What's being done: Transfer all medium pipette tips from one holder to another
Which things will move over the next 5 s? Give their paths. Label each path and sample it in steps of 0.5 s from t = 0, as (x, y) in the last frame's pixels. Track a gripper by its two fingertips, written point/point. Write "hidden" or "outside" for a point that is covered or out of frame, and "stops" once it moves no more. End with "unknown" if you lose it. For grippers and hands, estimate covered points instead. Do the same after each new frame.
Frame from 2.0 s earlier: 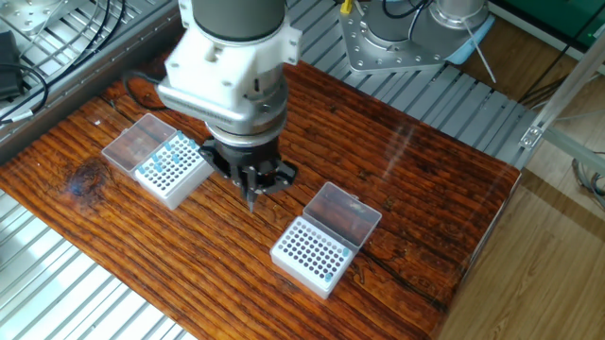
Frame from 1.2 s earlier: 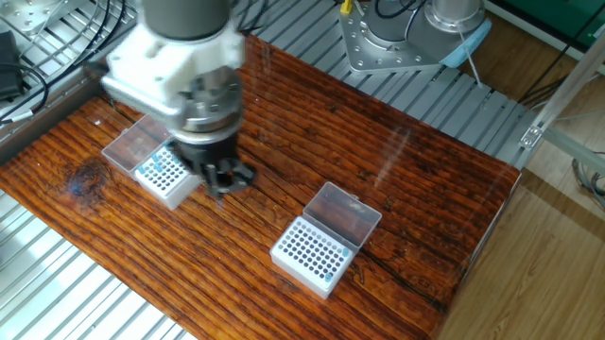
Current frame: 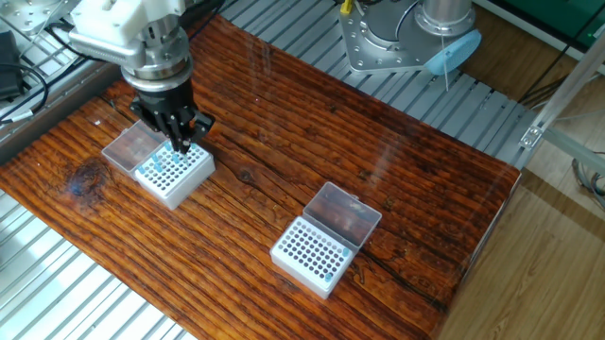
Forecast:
blue pipette tip: (182, 152) (186, 146) (191, 144) (193, 144) (193, 145) (195, 149) (197, 152) hidden (197, 152) stops
gripper: (184, 150)/(183, 150) (187, 141)/(187, 141) (193, 139)/(192, 139) (194, 141)/(193, 140) (193, 141)/(193, 141) (199, 143)/(187, 140) (208, 143)/(184, 138) (210, 149)/(189, 144) (235, 175)/(220, 169) (258, 190)/(244, 183) (268, 193)/(253, 187)

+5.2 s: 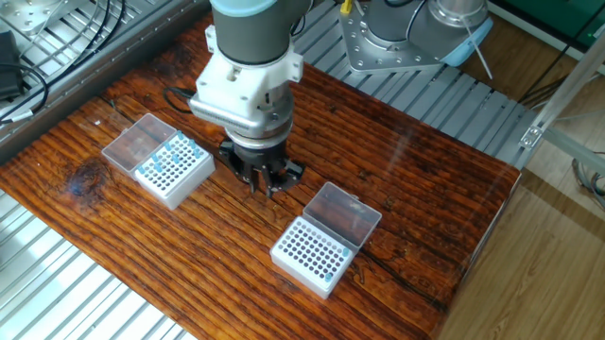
gripper: (273, 193)/(256, 187) (301, 209)/(284, 203) (347, 230)/(332, 222) (370, 240)/(354, 231) (363, 249)/(347, 239) (357, 254)/(341, 244) (354, 254)/(341, 246) (351, 255)/(341, 248) stops

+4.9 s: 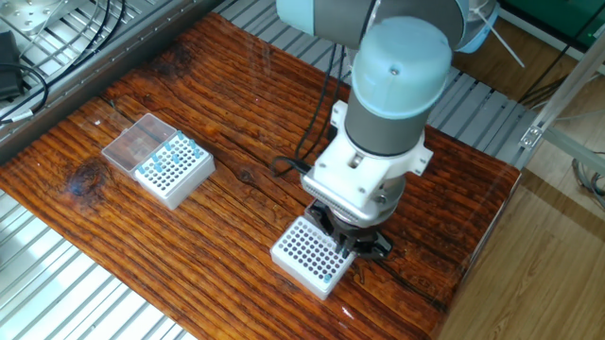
blue pipette tip: (342, 250) (336, 243) (300, 223) (266, 210) (254, 209) (225, 196) (184, 176) (170, 165) (163, 159) (167, 161) (169, 162)
gripper: (350, 252)/(343, 248) (345, 244)/(339, 240) (314, 225)/(311, 223) (262, 204)/(261, 204) (250, 199)/(250, 199) (230, 197)/(229, 197) (183, 169)/(183, 169) (165, 156)/(165, 156) (165, 156)/(164, 155) (169, 158)/(168, 158) (172, 159)/(171, 158)

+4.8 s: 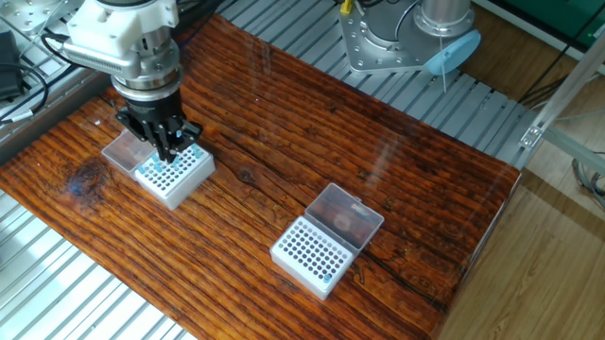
gripper: (170, 158)/(170, 158) (172, 159)/(172, 158) (173, 159)/(172, 159) (180, 162)/(169, 159) (185, 162)/(169, 158) (188, 165)/(171, 160) (208, 194)/(196, 189) (250, 223)/(242, 218) (259, 225)/(256, 223) (273, 234)/(265, 230) (313, 269)/(295, 260)

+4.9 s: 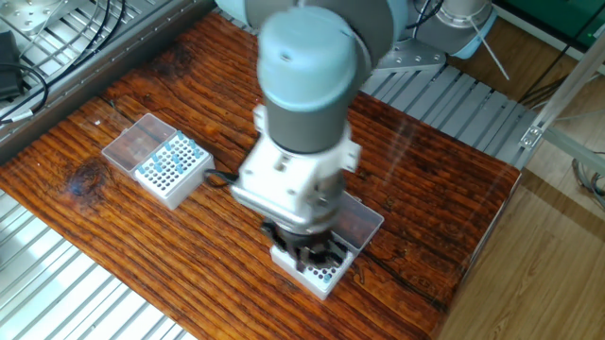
gripper: (311, 268)/(294, 259) (342, 279)/(313, 264) (356, 280)/(314, 260) (355, 275)/(316, 257) (347, 282)/(315, 265) (342, 286)/(315, 271) (340, 286)/(317, 272) (339, 285)/(319, 272) (336, 285)/(319, 274) (334, 284)/(320, 275) (330, 282)/(324, 278)

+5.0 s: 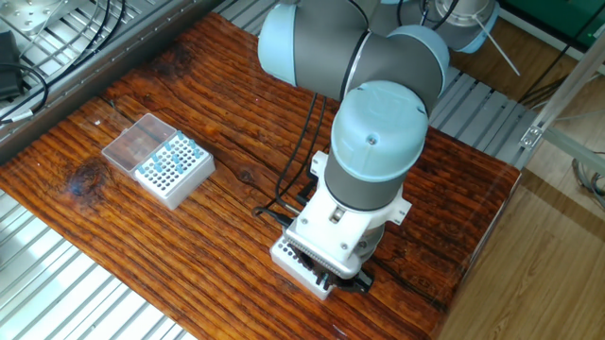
blue pipette tip: (324, 280) (323, 280) (321, 275) (317, 268) (269, 237) (253, 230) (228, 218) (188, 200) (155, 186) (151, 178) (156, 175)
gripper: (330, 283)/(324, 278) (330, 281)/(324, 277) (330, 276)/(325, 273) (323, 266)/(322, 265) (284, 242)/(284, 241) (241, 217)/(241, 217) (233, 216)/(233, 215) (194, 201)/(193, 201) (161, 184)/(160, 184) (153, 175)/(153, 174) (158, 171)/(157, 171)

